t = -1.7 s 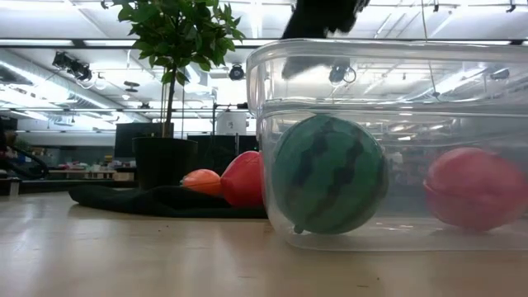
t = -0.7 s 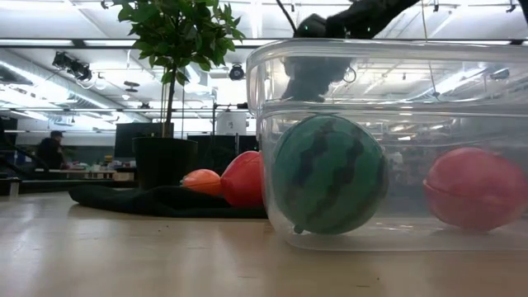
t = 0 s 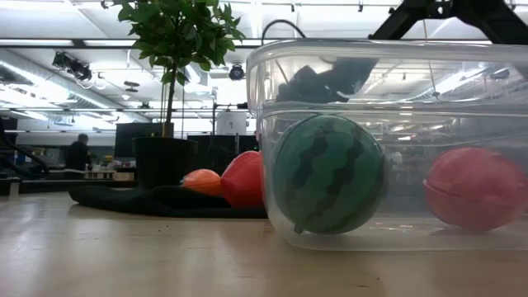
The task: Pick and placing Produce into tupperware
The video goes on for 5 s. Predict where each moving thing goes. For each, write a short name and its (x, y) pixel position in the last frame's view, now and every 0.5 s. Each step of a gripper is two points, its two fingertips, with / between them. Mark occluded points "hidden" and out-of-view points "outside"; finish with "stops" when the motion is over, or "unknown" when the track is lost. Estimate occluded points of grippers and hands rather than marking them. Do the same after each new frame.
robot's right gripper: (252, 129)/(258, 148) (227, 116)/(233, 127) (229, 128)/(227, 128) (246, 152)/(239, 143) (228, 135)/(228, 125) (229, 140)/(229, 132) (237, 153)/(228, 148) (238, 168)/(226, 163) (235, 177)/(223, 171) (245, 181)/(234, 175) (239, 179)/(233, 174)

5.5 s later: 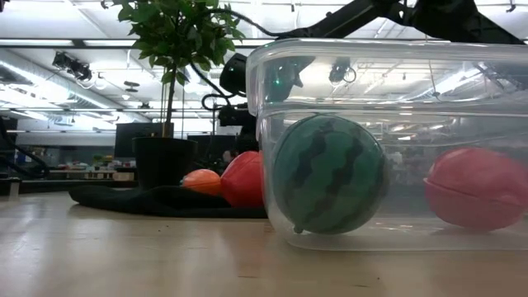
light green toy vegetable: hidden hidden hidden hidden hidden hidden hidden (361, 11) hidden (381, 2) (404, 58)
robot's right gripper: (239, 177)/(246, 169) (238, 176)/(260, 176) (245, 179)/(270, 181) (252, 181)/(276, 183) (257, 184)/(281, 185) (267, 192)/(284, 192) (279, 156)/(294, 156) (322, 66)/(335, 80) outside outside/(370, 30) (372, 49)/(404, 103)

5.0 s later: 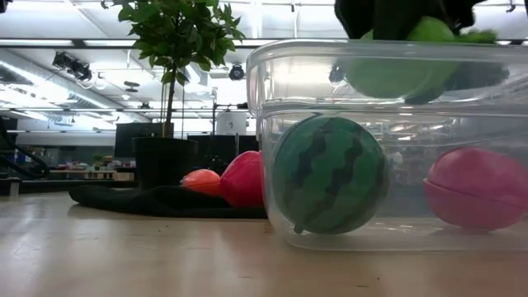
light green toy vegetable: (404, 58) (402, 58) (405, 57) (404, 120) (400, 186) stops
pink toy fruit: (477, 189) (477, 189) (477, 189) (483, 189) (488, 189) stops
robot's left gripper: outside outside outside outside outside outside outside (164, 15)/outside (194, 67)/(187, 45) (201, 117)/(184, 114) (232, 117)/(205, 124)
robot's right gripper: (372, 49)/(404, 103) (366, 44)/(416, 92) (365, 53)/(415, 99) (369, 32)/(425, 93) outside/(388, 23) outside/(343, 20) (337, 60)/(340, 66) (320, 72)/(324, 78) (320, 71)/(323, 77) stops

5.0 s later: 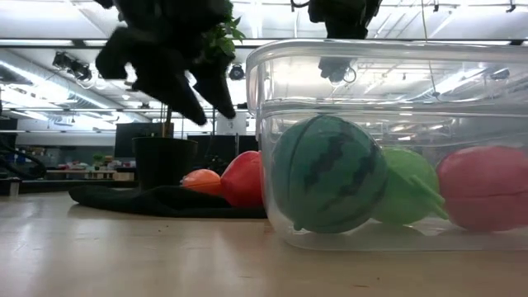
orange toy carrot: (204, 182) (204, 182) (203, 183) (200, 183) (195, 183) (192, 183) (196, 181) (241, 107) (282, 10) (341, 14) (349, 63)
robot's left gripper: (232, 117)/(205, 124) (224, 150)/(192, 161) (218, 157)/(176, 166) (212, 177)/(168, 185) (212, 182)/(170, 191) (209, 183)/(178, 189) (210, 178)/(185, 185) (254, 104)/(238, 103) (298, 5)/outside (349, 15)/outside (351, 63)/(360, 33)

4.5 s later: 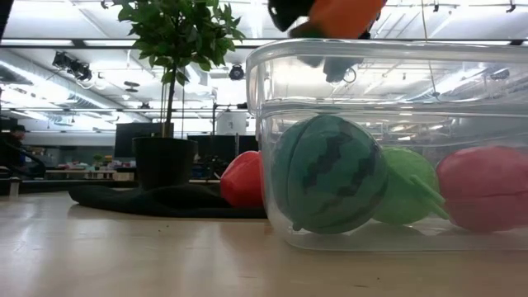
orange toy carrot: (341, 14) (349, 63) (344, 81) (337, 145) (336, 160) stops
robot's left gripper: (349, 15)/outside (351, 63)/(360, 33) (335, 90)/(344, 66) (327, 97)/(336, 70) outside (360, 2)/outside (249, 57)/(259, 50) (228, 103)/(260, 86) (224, 139)/(272, 122) (246, 138)/(297, 116) (227, 168)/(281, 156)
robot's right gripper: (323, 72)/(327, 80) (325, 68)/(328, 78) (327, 68)/(330, 77) (334, 71)/(337, 80) (348, 63)/(350, 72) (375, 51)/(378, 60) (396, 74)/(402, 86) (383, 57)/(390, 75) (395, 44)/(398, 65) (399, 41)/(399, 63) (396, 36)/(397, 59)

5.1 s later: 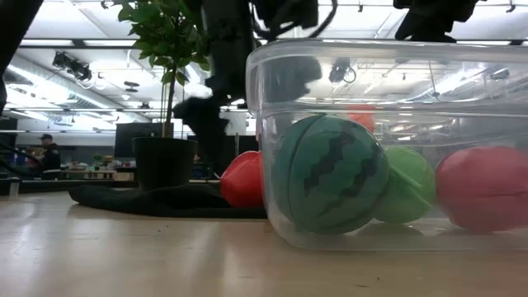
red toy bell pepper: (250, 179) (246, 179) (246, 179) (249, 178) (257, 162) (279, 125) (304, 83) (324, 51) (375, 75) (457, 105) (460, 106)
toy watermelon: (331, 175) (332, 175) (340, 174) stops
robot's left gripper: (224, 172)/(277, 162) (223, 184)/(278, 175) (222, 197)/(275, 189) (228, 196)/(270, 191) (236, 184)/(273, 177) (299, 94)/(336, 52) (323, 54)/outside (301, 107)/(349, 37) (297, 113)/(357, 27) (305, 81)/outside outside

